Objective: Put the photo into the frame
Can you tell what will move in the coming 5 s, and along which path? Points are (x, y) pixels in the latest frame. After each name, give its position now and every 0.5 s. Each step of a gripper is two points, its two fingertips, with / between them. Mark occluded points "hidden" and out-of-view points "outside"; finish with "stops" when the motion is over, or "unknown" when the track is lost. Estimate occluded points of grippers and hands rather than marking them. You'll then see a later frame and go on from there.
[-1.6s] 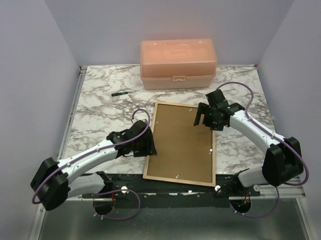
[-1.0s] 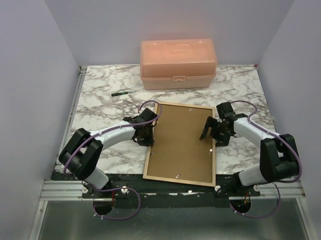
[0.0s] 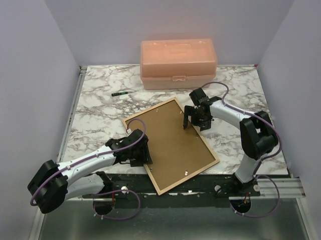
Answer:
robot's left gripper: (143, 164)/(151, 162) (143, 165)/(152, 162) (143, 165)/(152, 163) (144, 165)/(152, 163) (144, 165)/(153, 163) (144, 165)/(152, 163) (147, 166)/(153, 164) (149, 166)/(156, 164) stops
robot's right gripper: (185, 128)/(200, 130) (194, 134)/(205, 136) (198, 134)/(203, 135) (198, 134)/(202, 134) (199, 133)/(203, 133) (192, 134)/(205, 135) (198, 136)/(214, 139) (198, 130)/(208, 131) (199, 131)/(209, 132) (202, 132)/(205, 132) (203, 132)/(205, 131)

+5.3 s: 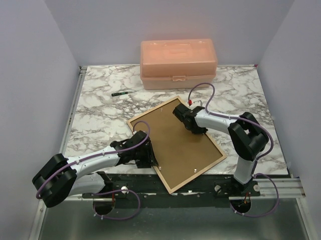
picture frame: (175, 140) (175, 140) (175, 140) (175, 140) (175, 140) (175, 140) (171, 139) (167, 133) (168, 128) (168, 128) (170, 132)
robot's left gripper: (151, 166)/(157, 164) (151, 166)/(157, 165) (150, 167)/(157, 165) (149, 166)/(157, 163) (136, 146)/(147, 139) (133, 139)/(145, 133) (134, 141)/(146, 135) (125, 143)/(138, 138) (115, 136)/(130, 130) (115, 132)/(128, 128) (123, 130)/(134, 127)
robot's right gripper: (203, 132)/(205, 131) (203, 131)/(204, 131) (192, 132)/(201, 133) (198, 132)/(212, 137) (201, 148)/(215, 155) (206, 168)/(220, 175) (207, 164)/(213, 167) (204, 147)/(208, 148) (203, 130)/(216, 133) (195, 145)/(208, 151) (192, 143)/(205, 150)

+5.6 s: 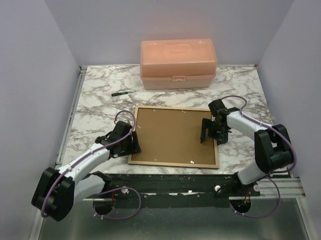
picture frame: (174, 136) (169, 138) (164, 141) (162, 142) (162, 142) (161, 140) (161, 140) (162, 140) (167, 140) (174, 140) (182, 140)
robot's left gripper: (131, 154)/(141, 151) (124, 165)/(140, 159) (119, 159)/(136, 152) (117, 159)/(134, 152) (118, 157)/(135, 150) (119, 157)/(135, 150) (116, 157)/(132, 150) (113, 155)/(129, 147) (119, 153)/(135, 147) (132, 153)/(147, 149) (142, 157)/(158, 154)
robot's right gripper: (201, 141)/(215, 144) (195, 140)/(209, 143) (195, 139)/(209, 142) (197, 136)/(209, 138) (202, 137)/(203, 137) (198, 136)/(205, 137) (199, 135)/(202, 136) (201, 135)/(204, 136) (207, 138)/(210, 139) (205, 137)/(220, 140) (209, 135)/(225, 139)

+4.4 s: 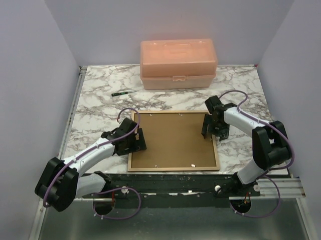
picture frame: (173, 140) (181, 140) (186, 140) (185, 140) (185, 139) (185, 139) (184, 139) (175, 139) (163, 139) (162, 139) (160, 138)
robot's left gripper: (130, 153)/(146, 149) (139, 156)/(155, 152) (143, 156)/(159, 151) (138, 146)/(153, 138) (141, 139)/(153, 133) (143, 136)/(145, 136) (137, 138)/(147, 135) (128, 141)/(144, 135) (133, 148)/(149, 145) (152, 151)/(168, 151) (157, 148)/(174, 154)
robot's right gripper: (205, 137)/(220, 140) (208, 135)/(223, 139) (217, 130)/(231, 137) (216, 131)/(229, 140) (215, 130)/(227, 139) (214, 130)/(227, 139) (214, 130)/(226, 139) (209, 130)/(221, 139) (187, 135)/(200, 141) (190, 151)/(203, 156) (196, 161)/(200, 162)

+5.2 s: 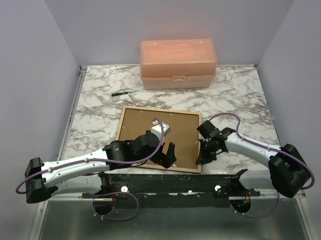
picture frame: (160, 138) (160, 138) (159, 137) (158, 137) (151, 136) (145, 136) (144, 138) (143, 141) (138, 142) (138, 144) (136, 145)
robot's left gripper: (160, 149)/(175, 159) (161, 157)/(173, 175) (161, 157)/(168, 175) (158, 156)/(162, 162) (154, 154)/(156, 159) (146, 151)/(149, 157) (145, 156)/(148, 162) (145, 157)/(147, 163) (143, 153)/(146, 158) (146, 152)/(149, 158) (144, 144)/(154, 160)
robot's right gripper: (199, 163)/(200, 163) (201, 156)/(203, 156) (203, 154)/(205, 154) (203, 156)/(205, 156) (193, 138)/(209, 140) (203, 128)/(215, 119) (198, 152)/(202, 127) (194, 164)/(188, 141) (188, 163)/(184, 142) (182, 153)/(180, 139) (180, 147)/(179, 141)

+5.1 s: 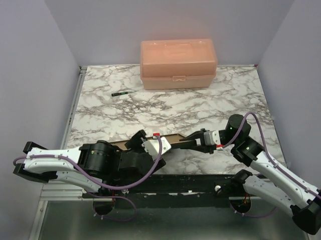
picture frame: (135, 145) (132, 143) (135, 134) (139, 130) (138, 130) (139, 133) (139, 133) (139, 133) (139, 133) (141, 133) (144, 133)
robot's left gripper: (144, 143)/(156, 161) (144, 133)/(161, 151) (138, 135)/(153, 150) (153, 151)/(169, 160) (164, 167)/(180, 172) (164, 166)/(181, 171) (161, 167)/(178, 172) (158, 170)/(175, 173) (155, 168)/(171, 168) (160, 167)/(175, 169) (180, 165)/(195, 167)
robot's right gripper: (181, 147)/(180, 141) (180, 141)/(179, 135) (175, 125)/(176, 122) (177, 131)/(180, 130) (179, 131)/(182, 132) (180, 137)/(186, 139) (176, 130)/(188, 132) (186, 131)/(200, 132) (184, 141)/(196, 145) (178, 138)/(188, 144) (187, 132)/(201, 138)

